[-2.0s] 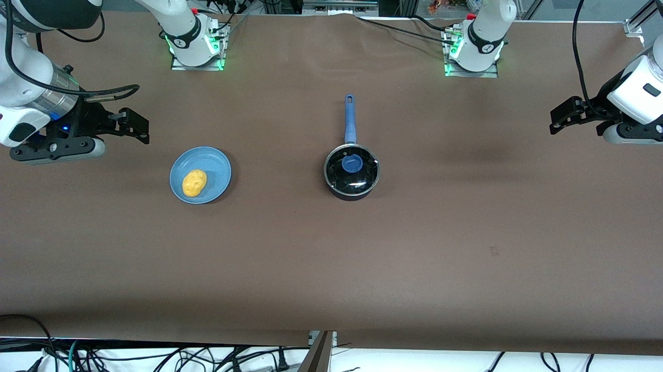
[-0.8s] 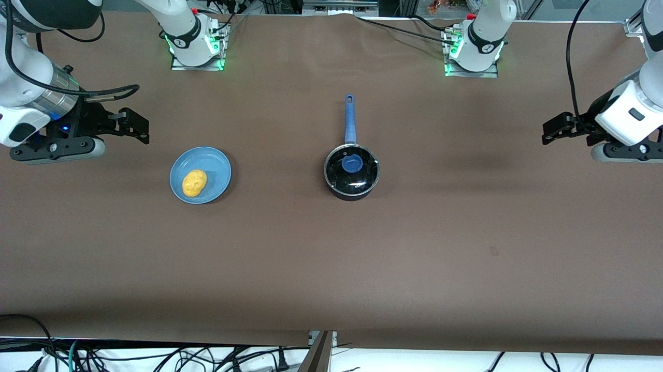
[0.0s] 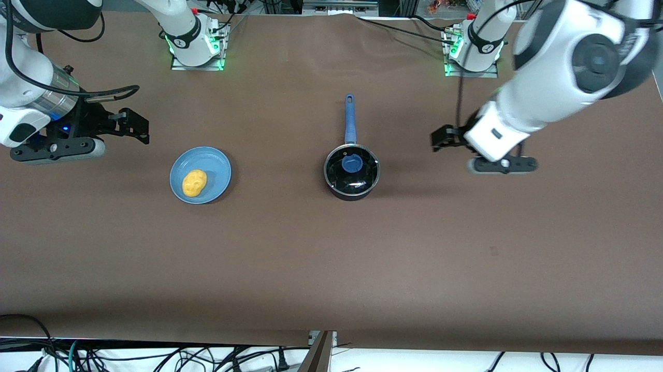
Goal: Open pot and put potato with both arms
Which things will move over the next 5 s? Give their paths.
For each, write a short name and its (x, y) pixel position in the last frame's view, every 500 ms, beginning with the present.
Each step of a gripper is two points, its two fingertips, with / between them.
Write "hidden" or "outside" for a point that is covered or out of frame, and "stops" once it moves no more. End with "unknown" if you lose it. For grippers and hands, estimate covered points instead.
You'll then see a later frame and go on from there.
glass lid with blue knob: (351, 169) (351, 169) (351, 169) (351, 169) (352, 169) (358, 171) (386, 179) (426, 190) (465, 201) (495, 210) (495, 211)
robot's left gripper: (432, 148)/(468, 148) (366, 152)/(400, 150) (339, 171)/(369, 167) (338, 170)/(367, 166) (339, 167)/(363, 165) (347, 170)/(361, 168) (389, 174)/(405, 171) (483, 190)/(499, 190) (513, 207)/(527, 208) (489, 209)/(502, 210) (497, 213)/(525, 215)
robot's right gripper: (104, 146)/(146, 141) (104, 146)/(146, 141) (104, 146)/(146, 141) (104, 146)/(146, 141) (103, 148)/(145, 144) (100, 152)/(142, 148) (111, 153)/(151, 149) (145, 171)/(178, 169) (159, 173)/(186, 177) (174, 179)/(198, 185) (184, 181)/(207, 186)

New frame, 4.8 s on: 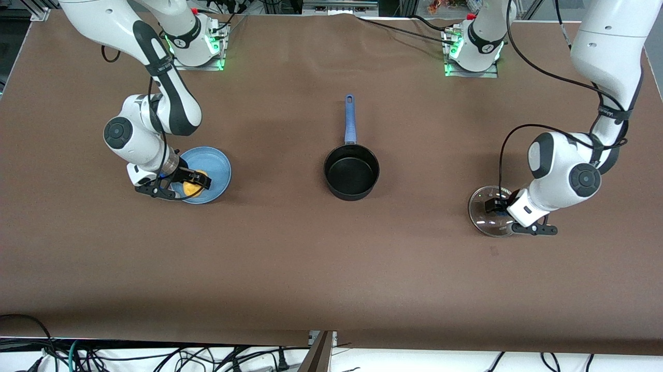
yellow potato: (194, 184) (196, 185) (206, 186) (286, 172) (343, 167) (353, 171) (354, 173) hidden hidden (346, 178) (340, 178)
robot's left gripper: (489, 210)/(512, 212) (529, 205)/(563, 207) (575, 157)/(620, 159) (571, 128)/(621, 132) (573, 117)/(620, 120) (572, 126)/(618, 128) stops
robot's right gripper: (183, 181)/(207, 186) (188, 182)/(206, 186) (196, 185)/(217, 183) (275, 170)/(297, 161) (331, 169)/(352, 162) (342, 173)/(363, 167) (341, 174)/(361, 168) (339, 175)/(363, 168) (331, 180)/(360, 174) (286, 192)/(319, 190) (218, 174)/(254, 175)

